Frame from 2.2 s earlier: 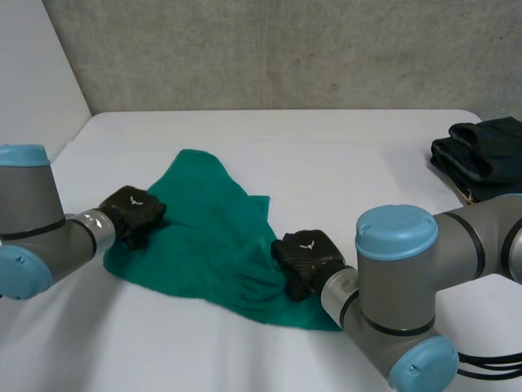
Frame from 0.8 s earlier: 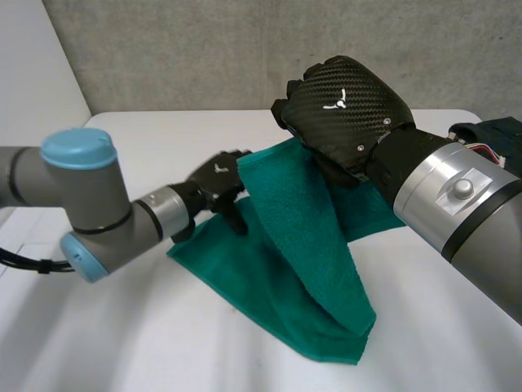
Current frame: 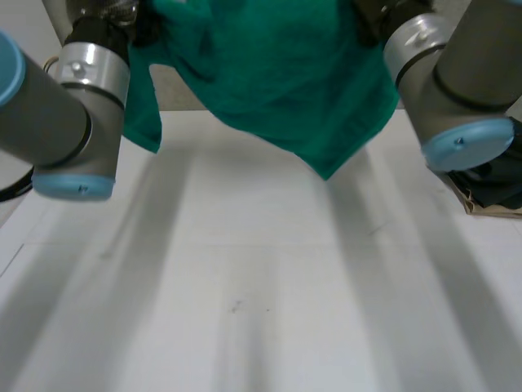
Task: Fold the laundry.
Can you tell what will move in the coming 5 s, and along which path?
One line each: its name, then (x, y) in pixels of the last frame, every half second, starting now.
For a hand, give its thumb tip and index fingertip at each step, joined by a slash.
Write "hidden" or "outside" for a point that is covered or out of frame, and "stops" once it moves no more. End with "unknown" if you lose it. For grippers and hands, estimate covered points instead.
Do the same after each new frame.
green towel: (265, 69) (273, 229) (257, 232) (257, 237) (259, 227) (257, 176) (255, 126) (251, 109) (245, 203) (253, 220) (261, 224)
left robot hand: (148, 39)/(160, 23) (201, 289)/(223, 207) (194, 235)/(216, 179) (204, 285)/(229, 238) (205, 269)/(237, 210) (187, 187)/(212, 143) (169, 104)/(186, 75) (159, 71)/(170, 52) (178, 211)/(191, 178) (184, 236)/(202, 188) (184, 226)/(196, 200)
right robot hand: (364, 41)/(352, 12) (352, 226)/(330, 189) (357, 213)/(333, 177) (367, 220)/(342, 183) (366, 215)/(341, 178) (361, 154)/(341, 120) (355, 93)/(340, 63) (344, 81)/(332, 52) (321, 234)/(300, 200) (334, 275)/(308, 238) (352, 268)/(329, 220)

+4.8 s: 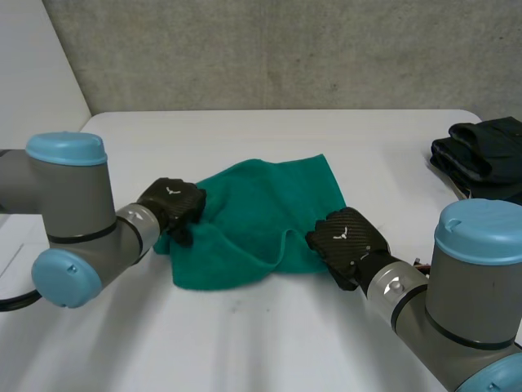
green towel: (255, 222) (269, 226) (253, 216) (237, 188) (253, 155) (265, 229) (269, 229) (267, 229) (265, 196) (253, 85) (255, 154)
left robot hand: (188, 243)/(200, 216) (177, 201)/(189, 176) (177, 154)/(182, 132) (184, 114)/(187, 91) (137, 106)/(136, 80) (177, 206)/(179, 189) (167, 212)/(166, 196) (169, 210)/(169, 193) (135, 180)/(137, 161) (117, 60)/(124, 44) (146, 161)/(153, 140)
right robot hand: (343, 285)/(315, 248) (366, 242)/(352, 178) (361, 307)/(343, 243) (286, 292)/(294, 222) (385, 152)/(374, 127) (332, 214)/(313, 193) (410, 225)/(388, 165) (409, 235)/(400, 210) (465, 157)/(449, 140) outside (376, 204)/(365, 181)

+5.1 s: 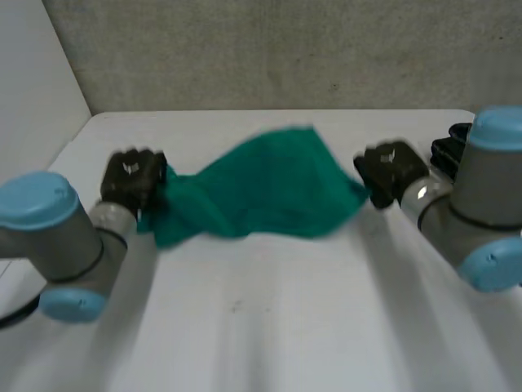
green towel: (257, 188) (264, 199) (267, 200) (266, 185) (272, 188) (272, 143) (259, 73) (264, 131) (269, 190) (273, 219) (291, 222)
left robot hand: (157, 206)/(164, 183) (154, 213)/(165, 181) (129, 193)/(141, 159) (71, 134)/(79, 108) (65, 111)/(71, 93) (98, 100)/(104, 85) (88, 74)/(94, 57) (104, 125)/(110, 107) (119, 176)/(126, 156) (131, 200)/(140, 144) (131, 215)/(144, 147)
right robot hand: (376, 204)/(365, 181) (403, 221)/(391, 200) (437, 204)/(426, 185) (484, 137)/(473, 117) (483, 107)/(471, 87) (437, 97)/(428, 73) (432, 73)/(424, 48) (421, 118)/(413, 96) (410, 162)/(401, 144) (409, 165)/(399, 113) (443, 192)/(432, 146)

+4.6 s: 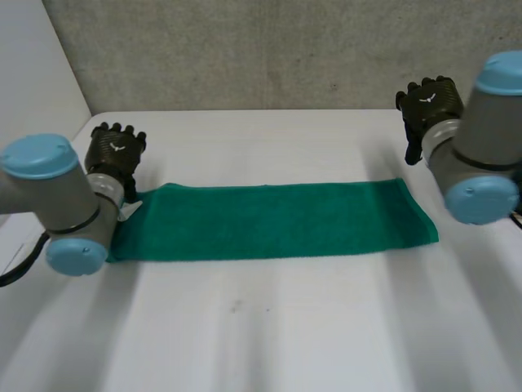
green towel: (274, 220) (294, 222) (313, 224) (305, 233) (260, 233) (268, 236) (286, 245) (290, 255) (291, 257) (287, 258) (284, 258)
left robot hand: (132, 201)/(143, 136) (131, 217)/(144, 150) (129, 234)/(145, 164) (119, 230)/(133, 157) (139, 223)/(155, 148) (190, 218)/(214, 142) (188, 218)/(209, 141) (200, 220)/(218, 140) (271, 265)/(292, 187) (249, 287)/(267, 213) (243, 204)/(291, 118)
right robot hand: (410, 162)/(400, 100) (449, 198)/(438, 155) (488, 234)/(476, 210) (369, 217)/(348, 192) (245, 268)/(217, 236) (353, 271)/(339, 241) (340, 272)/(322, 241) (278, 276)/(249, 239) (336, 257)/(315, 191) (333, 286)/(307, 224) (315, 308)/(281, 232)

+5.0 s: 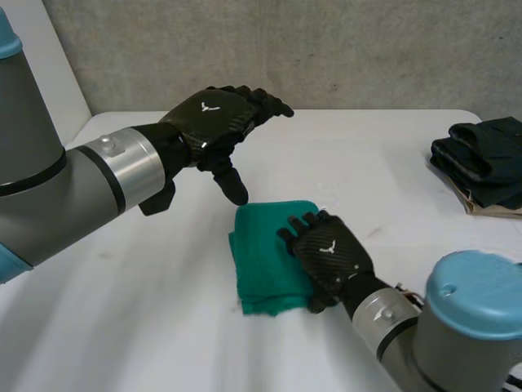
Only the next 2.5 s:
green towel: (284, 258) (280, 247) (277, 235) (331, 213) (442, 97) (496, 124)
left robot hand: (242, 201)/(292, 114) (242, 208)/(291, 123) (242, 214)/(290, 131) (239, 221)/(286, 139) (237, 224)/(283, 141) (238, 235)/(284, 154)
right robot hand: (314, 309)/(280, 233) (310, 289)/(282, 228) (306, 269)/(284, 223) (362, 235)/(345, 200) (473, 96)/(460, 65) outside

